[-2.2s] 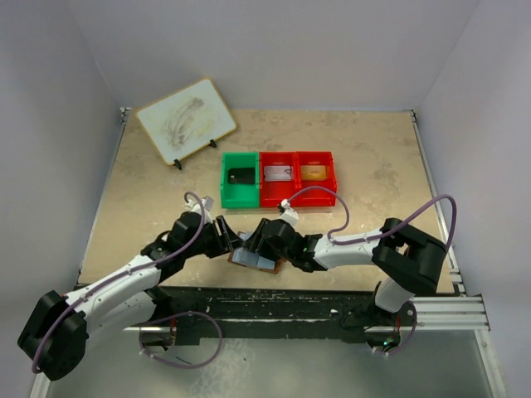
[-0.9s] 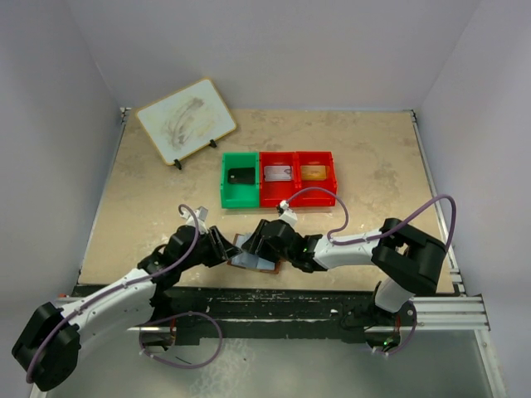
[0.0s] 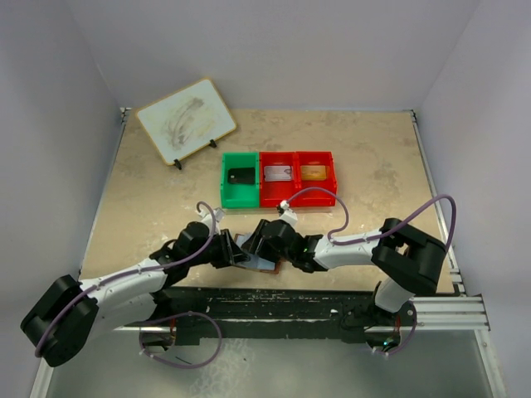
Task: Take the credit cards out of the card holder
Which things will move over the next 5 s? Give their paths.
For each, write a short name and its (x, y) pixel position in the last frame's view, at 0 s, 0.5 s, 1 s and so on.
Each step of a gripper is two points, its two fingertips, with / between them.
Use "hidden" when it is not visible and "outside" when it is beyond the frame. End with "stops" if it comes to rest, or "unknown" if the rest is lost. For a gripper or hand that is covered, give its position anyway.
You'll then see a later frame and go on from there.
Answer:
brown card holder: (256, 254) (260, 256) (268, 258) (269, 256) (274, 253) (278, 253) (281, 253) stops
silver credit card: hidden hidden (262, 261) (263, 260) (267, 254) (272, 255) (276, 256) stops
robot's left gripper: (245, 259)/(249, 258) (249, 255)/(256, 253) (265, 257)/(272, 256) (267, 258)/(273, 258) (265, 254)/(271, 254) (270, 255)/(283, 256) (286, 252)/(298, 253) (285, 252)/(297, 253) (259, 251)/(272, 251) (254, 256)/(266, 256) (263, 257)/(271, 257)
robot's right gripper: (244, 246)/(256, 250) (248, 238)/(262, 244) (268, 231)/(282, 238) (281, 240)/(292, 246) (279, 249)/(289, 253) (282, 239)/(298, 246) (303, 224)/(319, 233) (302, 227)/(316, 235) (285, 235)/(293, 237) (275, 243)/(281, 244) (276, 249)/(280, 250)

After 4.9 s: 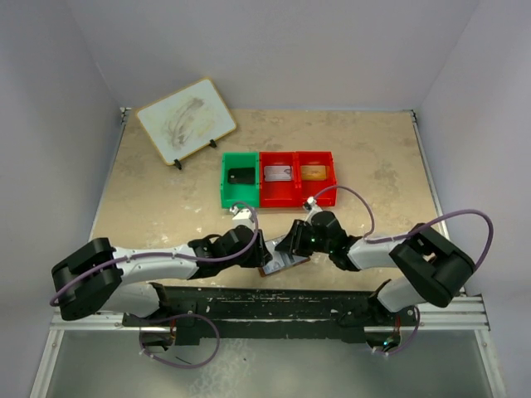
robot's left gripper: (262, 257)/(271, 257) (264, 259)/(270, 259) (261, 258)/(267, 259) (259, 258)/(264, 258) (256, 258)/(262, 258) stops
robot's right gripper: (276, 249)/(280, 249) (274, 254)/(277, 255) (273, 259)/(276, 261) (274, 260)/(276, 261) (274, 260)/(276, 261) (275, 260)/(275, 260) (275, 256)/(275, 256) (276, 258)/(277, 259) (267, 257)/(269, 258) (269, 259)/(269, 259) (271, 260)/(271, 260)

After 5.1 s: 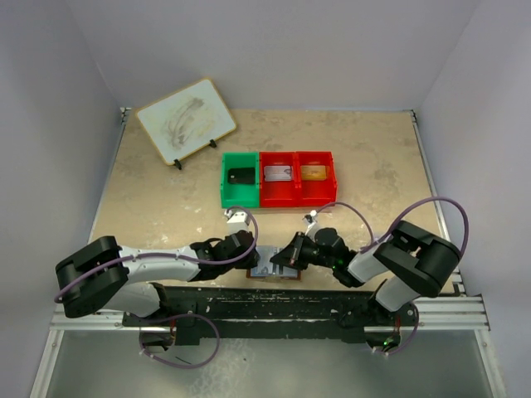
brown card holder: (274, 262) (274, 260) (274, 259) (275, 258) (275, 258) (272, 258) (268, 259) (263, 259) stops
silver credit card: (268, 262) (271, 259) (273, 257) (275, 257) (275, 257) (278, 252) (284, 241) (289, 231) hidden hidden hidden
robot's left gripper: (255, 257)/(258, 257) (255, 257)/(258, 257) (254, 253)/(259, 253) (265, 257)/(269, 257) (265, 257)/(267, 257) (264, 257)/(266, 257) (261, 257)/(263, 257) (243, 254)/(249, 254) (218, 249)/(239, 247) (214, 245)/(236, 242) (212, 246)/(236, 244)
robot's right gripper: (270, 259)/(270, 259) (278, 258)/(278, 258) (279, 254)/(279, 254) (279, 255)/(279, 255) (279, 255)/(279, 255) (273, 254)/(273, 254) (279, 256)/(279, 256) (288, 235)/(288, 235) (289, 207)/(289, 207) (277, 186)/(277, 186) (277, 180)/(277, 180)

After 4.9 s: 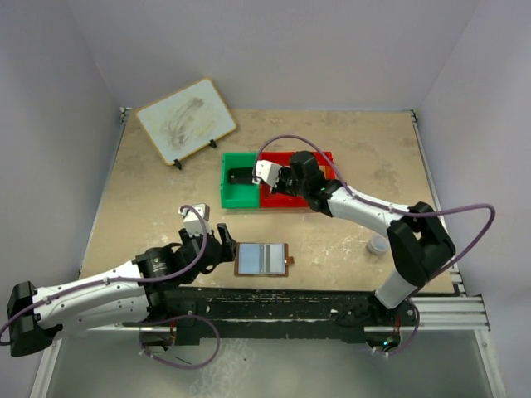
robot's left gripper: (212, 245)/(235, 243) (213, 248)/(237, 247) (211, 249)/(235, 249) (209, 246)/(233, 245) (208, 247)/(232, 246) (207, 247)/(231, 247) (205, 247)/(229, 246) (206, 247)/(229, 245) (206, 247)/(229, 245) (209, 247)/(232, 245) (218, 235)/(241, 233)
robot's right gripper: (278, 178)/(278, 178) (276, 169)/(276, 169) (281, 166)/(281, 166) (280, 166)/(280, 166) (281, 170)/(282, 167) (279, 169)/(280, 164) (278, 171)/(280, 162) (280, 173)/(283, 162) (278, 182)/(284, 163) (285, 167)/(300, 157) (269, 262)/(278, 260)

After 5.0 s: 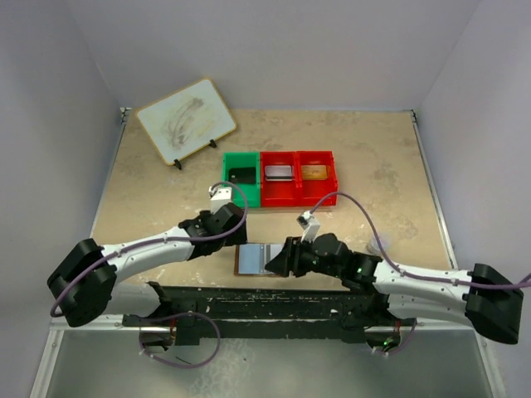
brown card holder: (262, 260) (262, 260) (264, 255) (273, 259) (274, 259) (273, 259) (272, 259) (269, 260) stops
robot's left gripper: (220, 234)/(243, 233) (235, 236)/(256, 237) (249, 248)/(262, 250) (268, 274)/(278, 275) (257, 266)/(268, 266) (242, 253)/(253, 254) (251, 255)/(257, 256) (255, 260)/(258, 260) (246, 258)/(251, 259) stops
robot's right gripper: (266, 265)/(275, 264) (260, 274)/(273, 277) (271, 245)/(283, 250) (257, 237)/(269, 237) (266, 229)/(278, 230) (266, 252)/(273, 254) (265, 255)/(270, 257) (263, 258)/(266, 259) (262, 259)/(264, 260) stops

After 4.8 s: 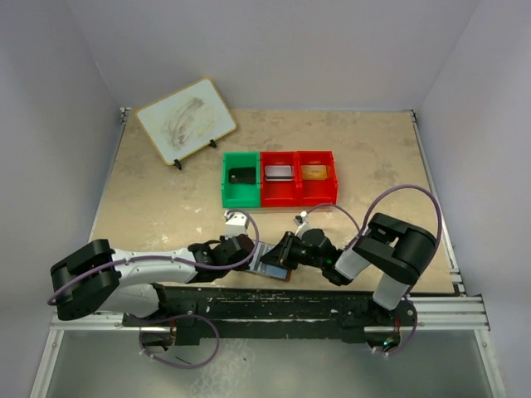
robot's left gripper: (246, 257)/(249, 258) (245, 258)/(248, 259) (244, 258)/(246, 259) (250, 260)/(252, 261) (255, 263)/(257, 263) stops
robot's right gripper: (260, 258)/(261, 259) (257, 255)/(260, 257) (258, 255)/(258, 255) (266, 257)/(266, 257) (272, 257)/(272, 257) (279, 253)/(279, 253) (268, 251)/(272, 252) (270, 252)/(270, 252) (279, 251)/(279, 251) (266, 252)/(271, 252) (270, 252)/(270, 252)

